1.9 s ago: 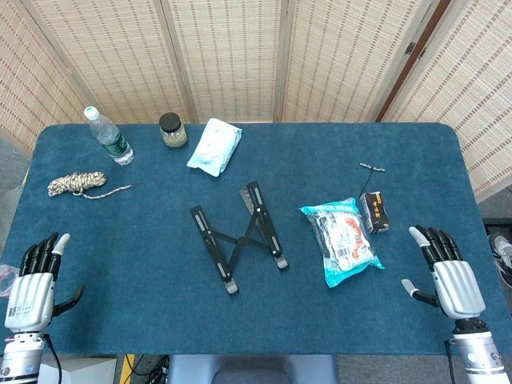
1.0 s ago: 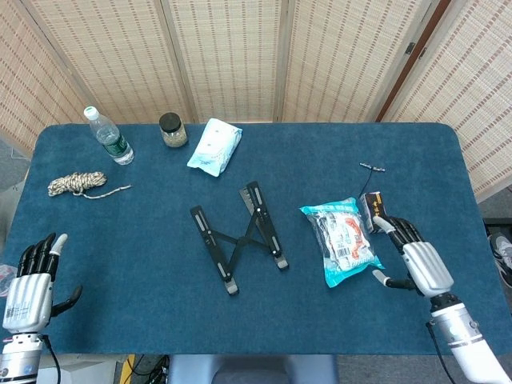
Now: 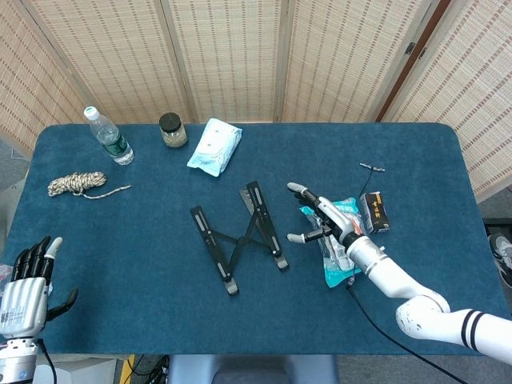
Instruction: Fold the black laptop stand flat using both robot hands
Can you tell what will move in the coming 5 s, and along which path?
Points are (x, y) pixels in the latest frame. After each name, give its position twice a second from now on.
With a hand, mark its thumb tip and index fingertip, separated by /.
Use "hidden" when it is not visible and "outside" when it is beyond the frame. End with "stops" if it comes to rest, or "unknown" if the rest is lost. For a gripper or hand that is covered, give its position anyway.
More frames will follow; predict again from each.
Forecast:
black folding laptop stand: (239, 238) (239, 238) (229, 242) (231, 254) (233, 262) (235, 271) (237, 276) stops
right robot hand: (289, 237)/(289, 186) (261, 228)/(263, 182) (237, 233)/(238, 186) (254, 240)/(248, 199) (270, 265)/(257, 222) (289, 304)/(269, 259) (304, 332)/(280, 290) (307, 336)/(281, 280) (304, 329)/(277, 266) (288, 323)/(263, 259) (276, 319)/(251, 260)

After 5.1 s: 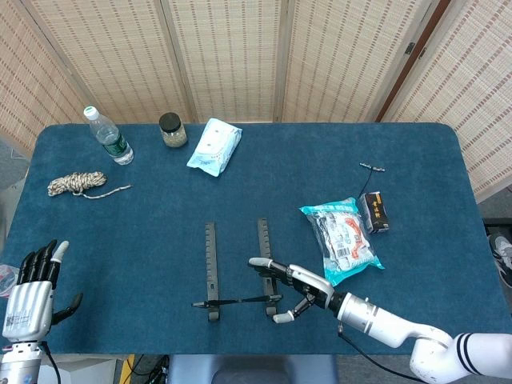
left robot hand: (82, 294)/(66, 242) (83, 294)/(70, 242) (92, 292)/(83, 240) (126, 298)/(135, 248) (156, 310)/(179, 272) (175, 321)/(201, 286) (184, 330)/(211, 296) (181, 330)/(207, 296) (160, 307)/(179, 266) (137, 294)/(147, 247) (132, 293)/(140, 246)
right robot hand: (274, 318)/(250, 261) (277, 327)/(251, 276) (280, 328)/(254, 276) (303, 300)/(279, 236) (316, 283)/(297, 215) (318, 284)/(301, 217) (321, 285)/(304, 218) (322, 286)/(305, 221) (318, 298)/(296, 235) (306, 304)/(281, 243) (285, 302)/(261, 244)

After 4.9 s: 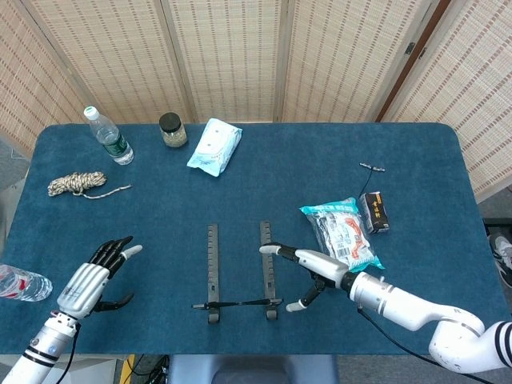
black folding laptop stand: (240, 278) (239, 276) (240, 271) (241, 270) (241, 270) (241, 270) (241, 270) (240, 270) (238, 269) (236, 269) (232, 268)
left robot hand: (133, 294)/(141, 247) (128, 290)/(137, 243) (131, 277)/(143, 232) (155, 271)/(170, 225) (182, 267)/(197, 223) (192, 265)/(206, 221) (197, 267)/(210, 224) (202, 268)/(215, 225) (207, 269)/(220, 228) (211, 272)/(225, 231) (215, 275)/(231, 234)
right robot hand: (287, 308)/(261, 250) (276, 279)/(263, 221) (281, 272)/(263, 215) (291, 285)/(262, 237) (288, 294)/(254, 253) (281, 293)/(247, 255) (279, 292)/(246, 256) (276, 292)/(242, 257) (273, 290)/(238, 256) (263, 288)/(228, 255) (253, 286)/(218, 253)

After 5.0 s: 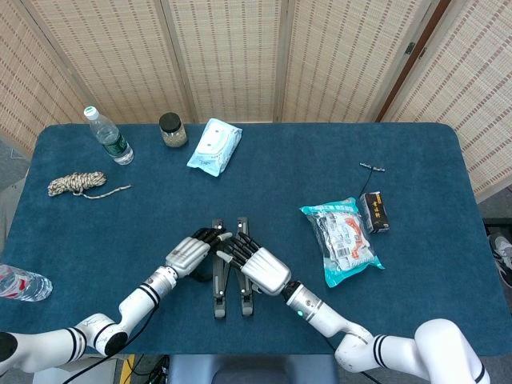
left robot hand: (215, 275)/(231, 234) (198, 271)/(214, 227) (170, 266)/(178, 219) (163, 262)/(169, 215) (158, 260)/(162, 213) (157, 260)/(160, 213) (157, 260)/(161, 213) (157, 260)/(161, 213) (156, 258)/(160, 211) (136, 251)/(136, 202) (106, 258)/(98, 209)
right robot hand: (253, 286)/(218, 253) (254, 286)/(217, 254) (266, 295)/(216, 273) (260, 293)/(210, 277) (254, 290)/(205, 279) (248, 287)/(202, 275) (241, 281)/(202, 271) (235, 279)/(198, 268) (235, 278)/(194, 265) (279, 251)/(250, 218) (366, 248)/(357, 202)

